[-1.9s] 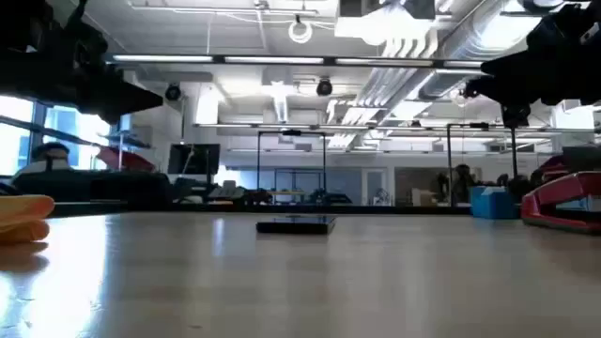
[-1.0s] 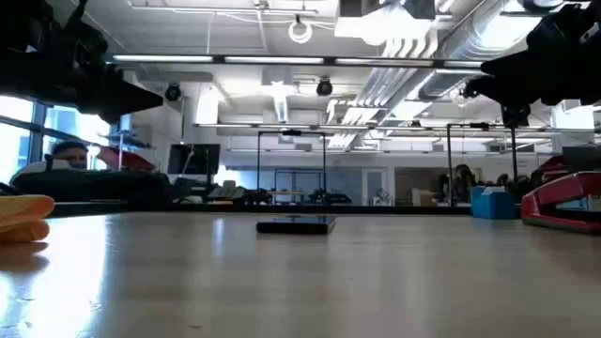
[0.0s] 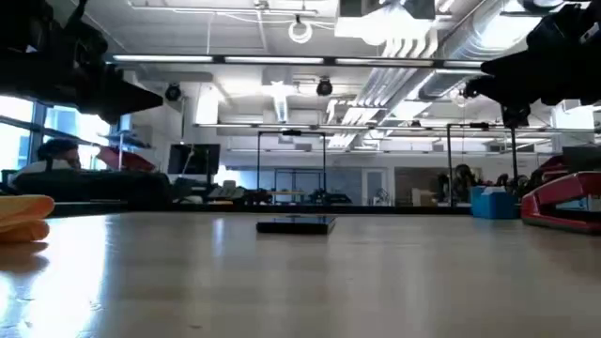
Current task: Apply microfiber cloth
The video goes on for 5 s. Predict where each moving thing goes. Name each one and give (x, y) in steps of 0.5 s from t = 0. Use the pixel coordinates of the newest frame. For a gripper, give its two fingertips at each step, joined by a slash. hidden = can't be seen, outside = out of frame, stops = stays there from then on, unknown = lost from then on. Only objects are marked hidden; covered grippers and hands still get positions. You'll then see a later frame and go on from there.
black smartphone: (296, 224) (296, 224) (296, 224) (296, 224) (296, 224) (296, 224) (296, 224) (256, 224) (239, 224) stops
left gripper: (163, 101)/(162, 98) (160, 62)/(159, 57) (157, 22)/(155, 17) (188, 44)/(186, 38) (232, 52)/(230, 44) (288, 113)/(287, 106) (311, 192)/(308, 186) (270, 211)/(267, 205) (245, 160)/(246, 155) (211, 180)/(223, 171) (190, 203)/(222, 183)
right gripper: (480, 68)/(467, 85) (480, 68)/(467, 85) (480, 68)/(467, 85) (480, 68)/(467, 85) (480, 68)/(467, 85) (478, 70)/(466, 85) (470, 53)/(464, 74) (465, 33)/(458, 56) (408, 41)/(406, 61) (349, 103)/(354, 111) (313, 166)/(311, 158)

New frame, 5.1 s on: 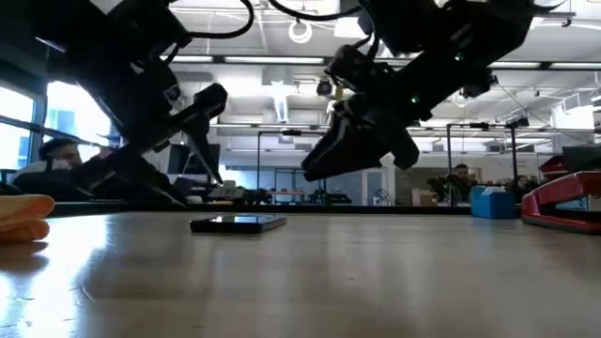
black smartphone: (238, 224) (239, 224) (244, 220) (251, 211) (265, 208) (267, 213) (266, 219) (265, 224) (258, 224) (258, 207) (272, 165)
left gripper: (187, 207)/(223, 184) (200, 225)/(233, 200) (219, 226)/(249, 201) (230, 221)/(259, 196) (236, 204)/(262, 185) (233, 209)/(256, 191) (229, 218)/(250, 200) (225, 226)/(244, 207) (221, 225)/(248, 210) (251, 220)/(270, 198) (269, 168)/(277, 152)
right gripper: (306, 178)/(302, 166) (295, 207)/(283, 189) (293, 223)/(278, 200) (276, 196)/(266, 171) (278, 128)/(272, 103) (286, 150)/(279, 125) (295, 193)/(286, 170) (301, 228)/(292, 207) (295, 228)/(283, 207) (286, 227)/(276, 207) (301, 157)/(293, 140)

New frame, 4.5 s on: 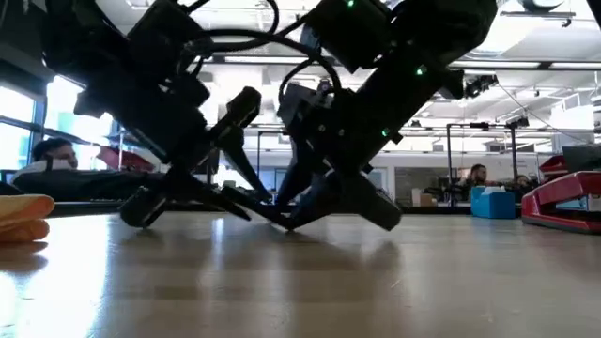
black smartphone: (258, 207) (272, 165) (285, 122) (282, 66) (273, 51) (267, 41) (274, 39) (276, 39) (281, 37) (280, 32) (275, 25)
left gripper: (251, 220)/(270, 198) (269, 168)/(277, 152) (288, 117)/(283, 105) (275, 46)/(271, 38) (269, 25)/(265, 17) (264, 11)/(260, 3) (269, 10)/(265, 2) (270, 11)/(267, 3) outside outside outside
right gripper: (286, 227)/(276, 207) (301, 157)/(293, 140) (316, 86)/(311, 73) (330, 35)/(326, 27) (334, 21)/(328, 10) outside (333, 13)/(327, 1) (333, 16)/(327, 3) (337, 14)/(331, 2) outside outside

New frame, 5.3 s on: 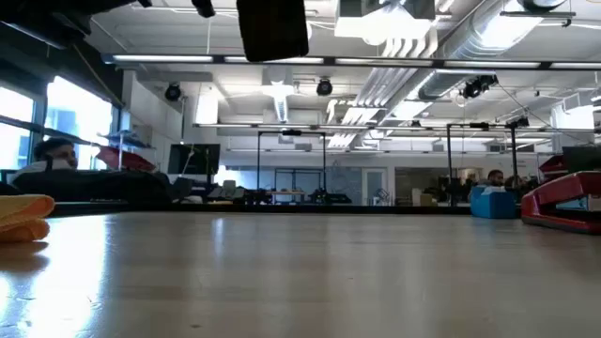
black smartphone: (272, 21) (273, 18) (274, 15) (273, 11) (276, 9) (277, 15) (276, 16) (276, 15) (278, 17) (296, 21) (329, 29)

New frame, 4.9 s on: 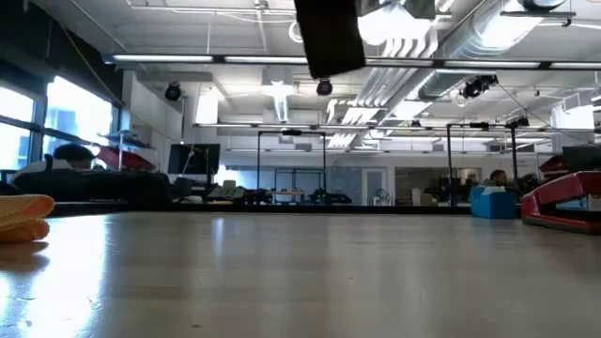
black smartphone: (328, 28) (332, 33) (336, 37) (341, 41) (341, 40) (342, 39) (345, 37) (350, 37) (353, 37) stops

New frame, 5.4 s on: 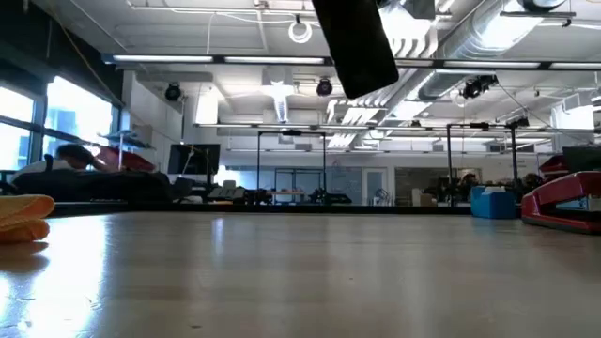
black smartphone: (355, 38) (362, 34) (362, 33) (342, 44) (311, 67) (310, 84) (309, 88) (319, 60) (326, 75) (332, 84) (333, 81)
orange microfiber cloth: (21, 219) (21, 219) (32, 220) (48, 223) (55, 225) stops
green air duster can: hidden hidden hidden (39, 91) (110, 128) (155, 141) (157, 139) (157, 139) (157, 139) (163, 138) (172, 137)
left gripper: outside outside outside outside (120, 36)/(114, 33) (165, 59)/(158, 55) (168, 52)/(160, 51) (162, 35)/(165, 24) (144, 51)/(149, 44) (141, 84)/(149, 76) (147, 86)/(156, 80)
right gripper: outside outside outside outside (302, 26)/(300, 19) (298, 45)/(296, 38) (296, 49)/(294, 41) (309, 22)/(306, 14) (315, 38)/(312, 30) (320, 46)/(317, 38) (320, 43)/(317, 36)

